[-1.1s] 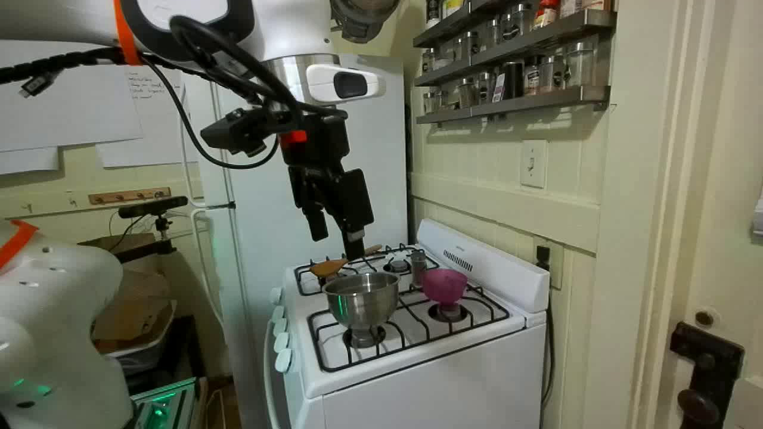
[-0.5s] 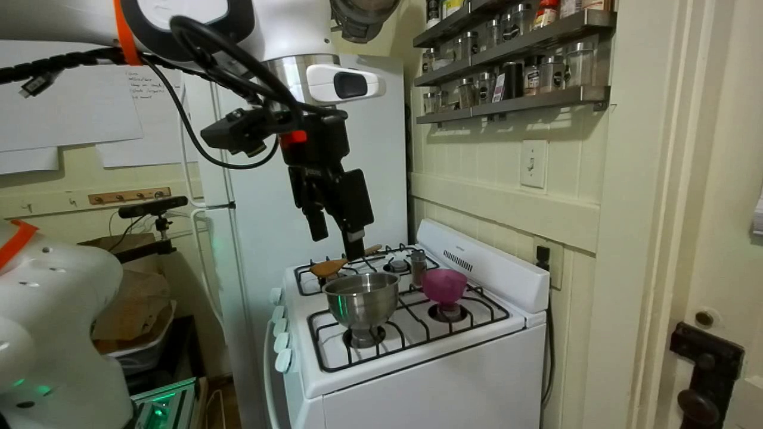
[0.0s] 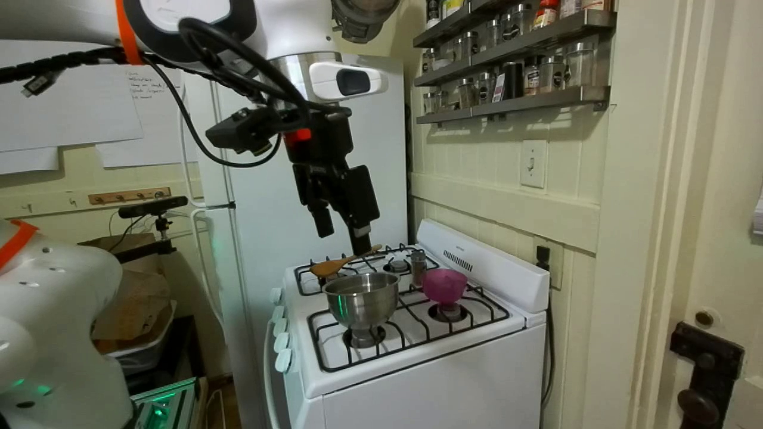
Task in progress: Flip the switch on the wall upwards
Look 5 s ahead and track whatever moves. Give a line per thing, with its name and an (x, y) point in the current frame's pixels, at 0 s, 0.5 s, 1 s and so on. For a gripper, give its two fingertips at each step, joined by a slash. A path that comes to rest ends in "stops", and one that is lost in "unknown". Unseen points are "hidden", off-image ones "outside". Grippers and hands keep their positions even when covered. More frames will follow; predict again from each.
gripper: (364, 253)/(330, 238) (438, 187)/(400, 184) (500, 168)/(463, 170) (505, 166)/(468, 169) (521, 175)/(488, 171) (530, 174)/(501, 169) (536, 174)/(506, 169) (524, 168)/(495, 166) (525, 162)/(505, 161) (526, 164)/(509, 164) (533, 166)/(516, 166)

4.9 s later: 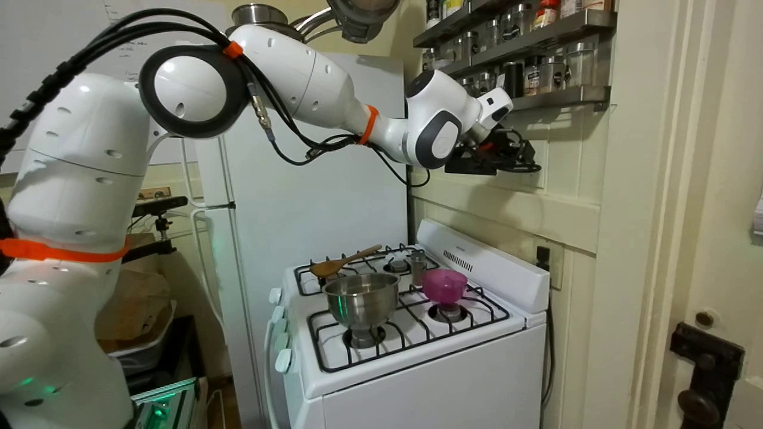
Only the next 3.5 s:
gripper: (532, 166)/(515, 166) (535, 166)/(522, 166) (535, 166)/(526, 166) (532, 166)/(529, 166) (531, 161)/(528, 161) (524, 133)/(516, 134) (516, 159)/(493, 158) (466, 172)/(443, 165)

